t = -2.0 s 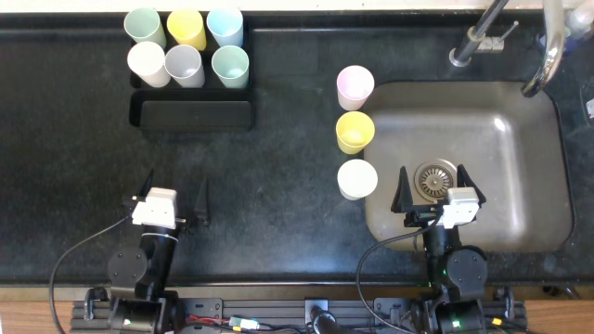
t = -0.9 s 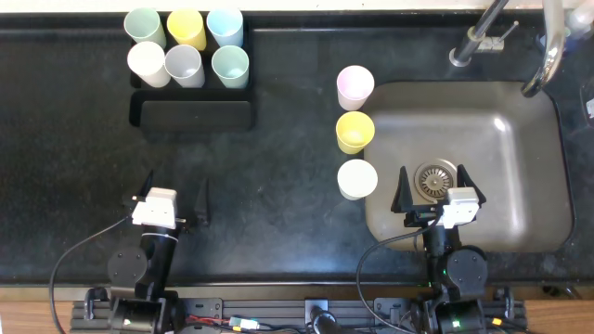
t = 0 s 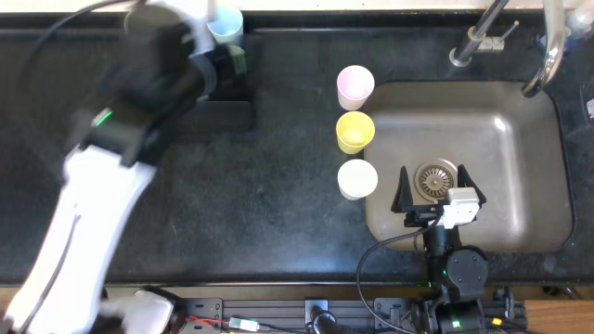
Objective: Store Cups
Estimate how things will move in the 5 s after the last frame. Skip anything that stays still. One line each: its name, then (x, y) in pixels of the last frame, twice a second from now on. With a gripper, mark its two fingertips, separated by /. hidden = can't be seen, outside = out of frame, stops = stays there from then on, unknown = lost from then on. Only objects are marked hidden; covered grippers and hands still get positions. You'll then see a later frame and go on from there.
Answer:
pink cup: (355, 87) (353, 87) (352, 86) (299, 86) (167, 86) (125, 96) (143, 97) (145, 100) hidden (144, 100) (144, 100)
left gripper: (212, 28)/(258, 54) (262, 46)/(292, 63) (312, 65)/(325, 73) (288, 78)/(292, 81) (154, 82)/(158, 86) (111, 94)/(115, 99) (129, 96)/(133, 100) (131, 95)/(135, 102) (221, 30)/(252, 61) (336, 89)/(358, 121) (339, 105)/(354, 129)

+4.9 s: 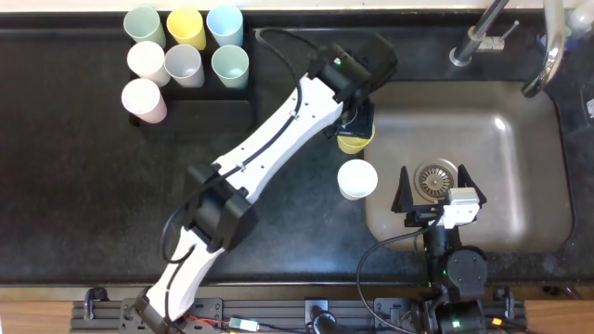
yellow cup: (355, 132) (355, 127) (280, 114) (204, 102) (177, 97) (181, 98) stops
left gripper: (338, 102)/(355, 131) (344, 116)/(349, 120) (268, 107)/(272, 111) (191, 98)/(196, 102) (164, 95)/(169, 99) (168, 97)/(172, 100) (165, 96)/(181, 105) (161, 94)/(185, 108) (88, 19)/(135, 24) (103, 90)/(161, 94) (135, 163)/(193, 166)

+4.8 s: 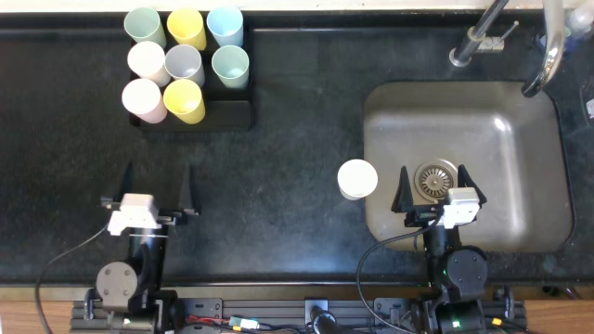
white cup: (357, 179) (357, 179) (357, 179) (357, 179) (357, 179) (357, 179) (357, 179) (358, 178) (350, 170) (260, 115) (226, 98)
left gripper: (131, 161)/(190, 164) (144, 166)/(199, 170) (150, 169)/(203, 173) stops
right gripper: (404, 166)/(461, 164) (404, 166)/(461, 164) (404, 166)/(461, 164) (404, 166)/(461, 164) (409, 151)/(474, 150) (388, 154)/(451, 151) (367, 171)/(418, 167) (372, 173)/(383, 171) (363, 166)/(369, 164) (274, 112)/(279, 110) (238, 94)/(244, 92)

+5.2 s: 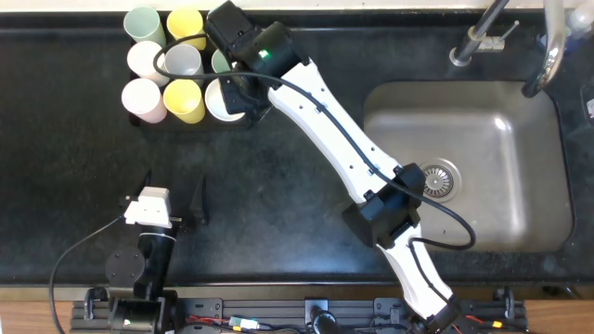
right gripper: (238, 96)/(243, 93) (240, 101)/(245, 98) (241, 99)/(249, 94) (247, 94)/(261, 87) (275, 81)/(306, 73) (303, 68)/(350, 58) (332, 69)/(394, 59) (371, 129)/(433, 123) (394, 164)/(456, 157) stops

